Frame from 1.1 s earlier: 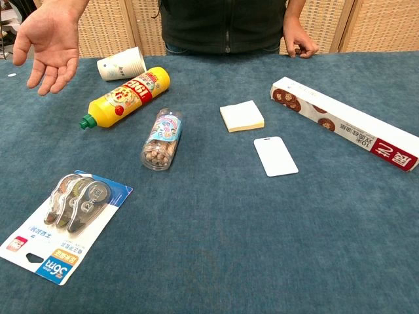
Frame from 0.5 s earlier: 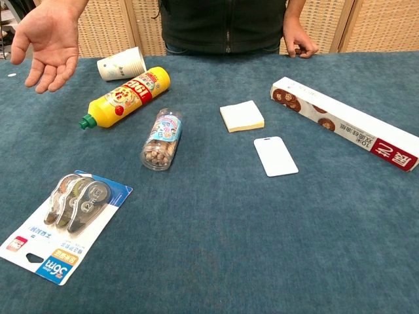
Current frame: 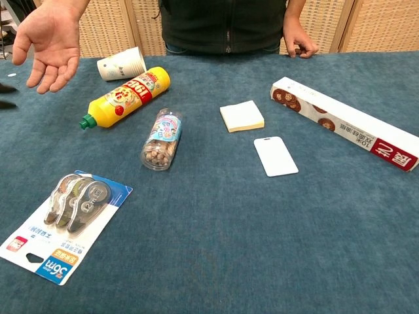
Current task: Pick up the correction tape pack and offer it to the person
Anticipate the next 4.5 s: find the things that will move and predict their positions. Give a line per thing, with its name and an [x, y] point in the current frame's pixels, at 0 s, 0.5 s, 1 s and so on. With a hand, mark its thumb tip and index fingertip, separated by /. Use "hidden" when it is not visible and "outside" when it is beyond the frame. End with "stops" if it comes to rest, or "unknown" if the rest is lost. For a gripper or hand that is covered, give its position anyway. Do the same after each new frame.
correction tape pack: [67, 224] [67, 224] [69, 222] [68, 203] [48, 98] [16, 16] [10, 15] [23, 24] [31, 22] [33, 25]
white and black robot hand: [0, 121]/[17, 106] [31, 187]/[95, 178] [55, 201]/[118, 206] [54, 183]/[117, 190] outside outside outside outside outside outside
human hand on the left: [16, 63]/[29, 86] [18, 64]/[30, 87] [18, 64]/[31, 86] [18, 63]/[31, 86] [18, 63]/[31, 86] [13, 55]/[21, 80] [7, 47]/[11, 74] [3, 40]/[5, 67] [2, 35]/[1, 60] [2, 36]/[1, 61]

